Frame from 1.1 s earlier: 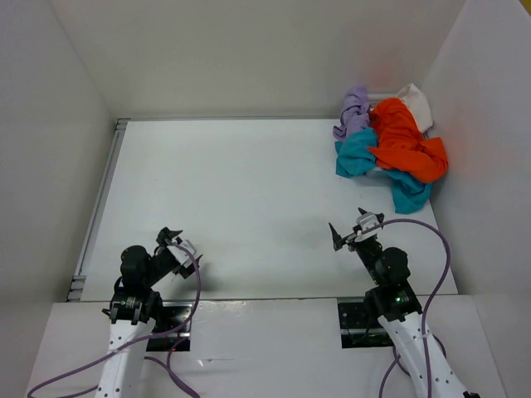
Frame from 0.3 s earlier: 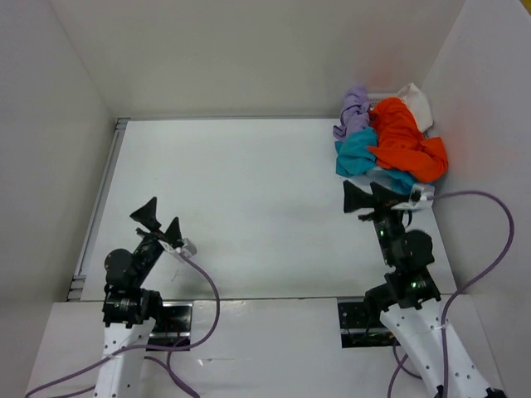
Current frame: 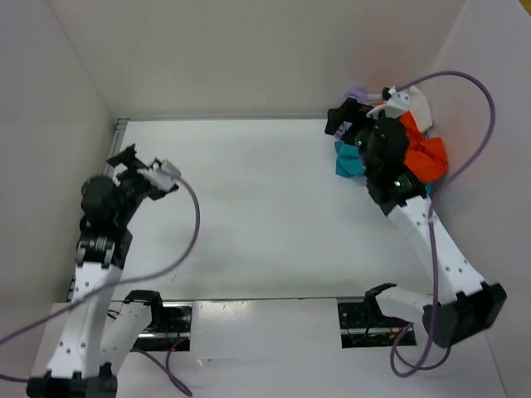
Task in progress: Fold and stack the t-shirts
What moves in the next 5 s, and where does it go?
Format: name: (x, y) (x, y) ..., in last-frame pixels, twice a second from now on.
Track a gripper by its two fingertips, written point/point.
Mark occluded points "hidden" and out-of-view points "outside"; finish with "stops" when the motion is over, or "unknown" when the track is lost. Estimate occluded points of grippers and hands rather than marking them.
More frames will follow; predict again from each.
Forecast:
orange t-shirt: (407, 143) (407, 143) (406, 142) (404, 134) (360, 133) (298, 163) (261, 207) (261, 207) (261, 207) (261, 207) (261, 200)
left gripper: (134, 144)/(178, 187) (164, 140)/(193, 154) (181, 154)/(200, 155) (181, 152)/(200, 154) (170, 147)/(189, 148) (162, 150)/(180, 150) (175, 169)/(192, 172) (247, 224)/(259, 237) (246, 227)/(257, 237) (236, 235)/(243, 241) (213, 217)/(216, 219)
right gripper: (326, 131)/(348, 141) (353, 145)/(371, 151) (383, 152)/(394, 157) (388, 134)/(393, 137) (336, 87)/(340, 91) (280, 102)/(289, 104) (270, 178)/(287, 177) (310, 204)/(330, 208) (314, 204)/(331, 210) (315, 207)/(331, 213) (320, 202)/(331, 207)

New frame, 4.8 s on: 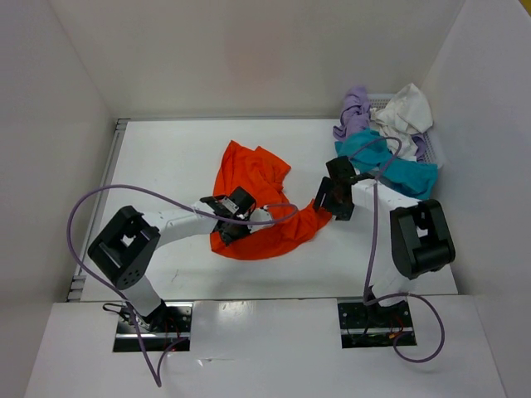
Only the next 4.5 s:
orange t-shirt: (261, 207) (261, 191) (258, 156) (257, 145) (264, 177) (256, 188) (253, 194) stops
left gripper: (224, 241)/(227, 244) (200, 189)/(202, 191) (154, 136)/(156, 139) (114, 100)/(116, 106) (137, 124)/(139, 129) (155, 146)/(158, 147) (158, 156)/(162, 156) (160, 165)/(164, 164) (161, 170)/(166, 169) (161, 171)/(167, 170)
right gripper: (315, 210)/(332, 216) (325, 193)/(330, 197) (359, 133)/(362, 138) (387, 96)/(390, 103) (354, 88)/(357, 95) (318, 121)/(322, 123) (299, 150)/(312, 150) (308, 167)/(319, 170) (313, 176)/(323, 179) (303, 178)/(320, 178)

